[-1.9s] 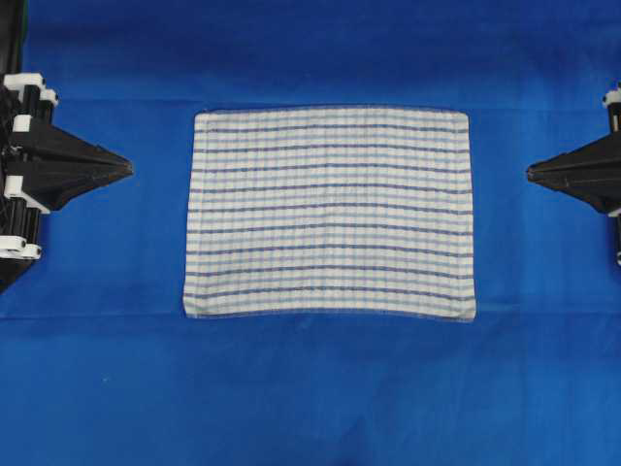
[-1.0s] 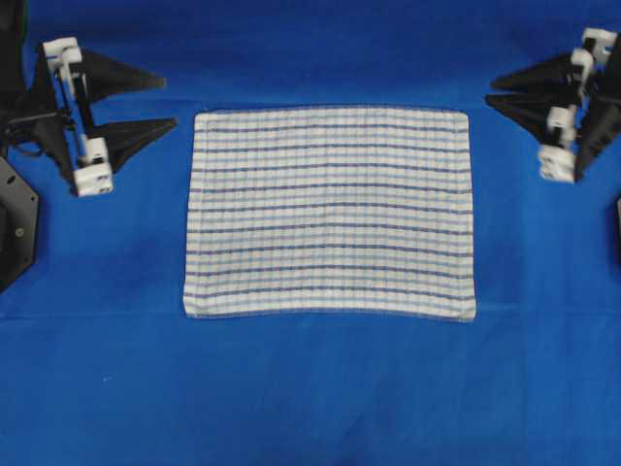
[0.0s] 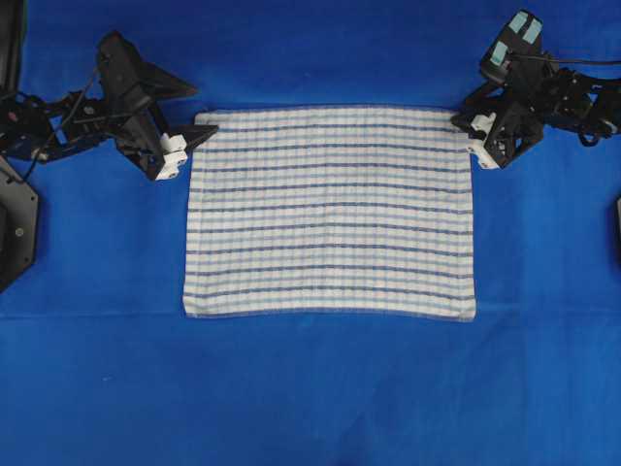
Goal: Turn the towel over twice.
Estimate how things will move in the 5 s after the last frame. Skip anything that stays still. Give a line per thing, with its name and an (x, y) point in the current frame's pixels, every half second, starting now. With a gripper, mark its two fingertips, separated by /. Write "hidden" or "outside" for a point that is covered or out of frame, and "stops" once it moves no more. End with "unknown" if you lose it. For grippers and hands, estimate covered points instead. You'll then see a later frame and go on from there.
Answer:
blue-striped white towel: (330, 212) (330, 211) (332, 182) (335, 69) (345, 12) (343, 44) (341, 121) (337, 175) (335, 192) (334, 198) (334, 199)
robot's left gripper: (195, 89)/(217, 131) (199, 120)/(201, 124) (191, 82)/(194, 87) outside outside (177, 13)/(180, 19) (195, 187)/(195, 194) (192, 261)/(192, 267) (187, 284)/(186, 290) (191, 262)/(183, 309) (182, 192)/(177, 250)
robot's right gripper: (450, 130)/(473, 96) (455, 119)/(464, 106) (462, 82)/(473, 70) outside outside (506, 40)/(518, 23) (486, 200)/(493, 184) (471, 273)/(475, 257) (469, 297)/(472, 280) (464, 315)/(471, 262) (472, 242)/(476, 182)

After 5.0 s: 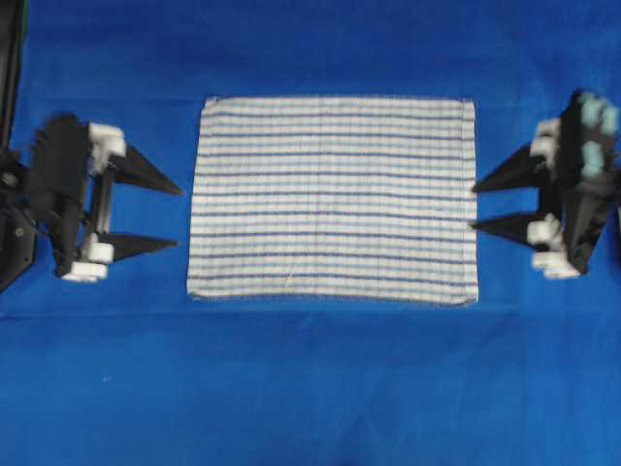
blue-striped white towel: (334, 199) (334, 199) (334, 199) (334, 199) (334, 199) (334, 199) (334, 199) (337, 174) (344, 90) (345, 31) (343, 43)
robot's left gripper: (183, 193)/(177, 251) (130, 157)/(129, 216) (127, 153)/(125, 213) (159, 100)/(172, 153) (189, 89)/(208, 133) (209, 87)/(229, 123) (215, 111)/(218, 116) (217, 92)/(219, 97) (204, 2)/(208, 9) outside outside/(191, 1)
robot's right gripper: (472, 243)/(476, 183) (513, 199)/(517, 136) (511, 196)/(515, 134) (478, 129)/(499, 80) (450, 117)/(477, 78) (449, 120)/(476, 84) (464, 112)/(473, 99) (464, 89)/(474, 76) outside outside outside

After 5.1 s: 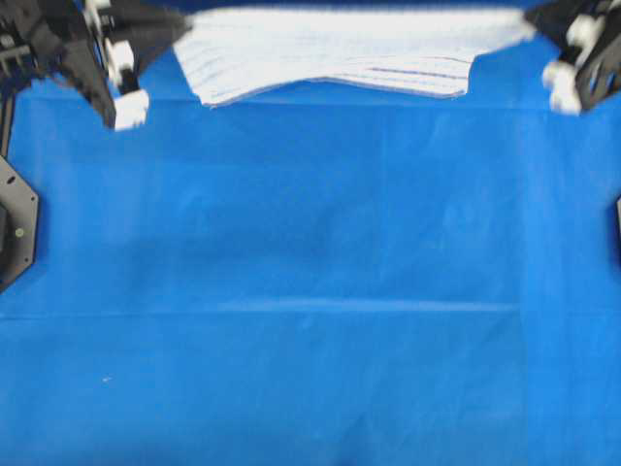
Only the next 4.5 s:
blue-striped white towel: (343, 48) (333, 133) (325, 190) (323, 201) (322, 209) (323, 214) stops
robot's left gripper: (189, 23)/(192, 30) (204, 199)/(203, 206) (191, 281)/(189, 288) (187, 292)/(185, 299) (192, 272)/(178, 320) (197, 251)/(184, 299) (166, 162)/(161, 217) (152, 139)/(151, 195) (116, 141)/(115, 197) (96, 155)/(94, 207)
robot's right gripper: (524, 27)/(538, 11) (471, 200)/(481, 184) (468, 292)/(477, 277) (463, 304)/(472, 289) (446, 317)/(470, 271) (428, 271)/(449, 212) (482, 170)/(507, 103) (503, 159)/(527, 95) (543, 147)/(564, 87) (565, 150)/(584, 100)

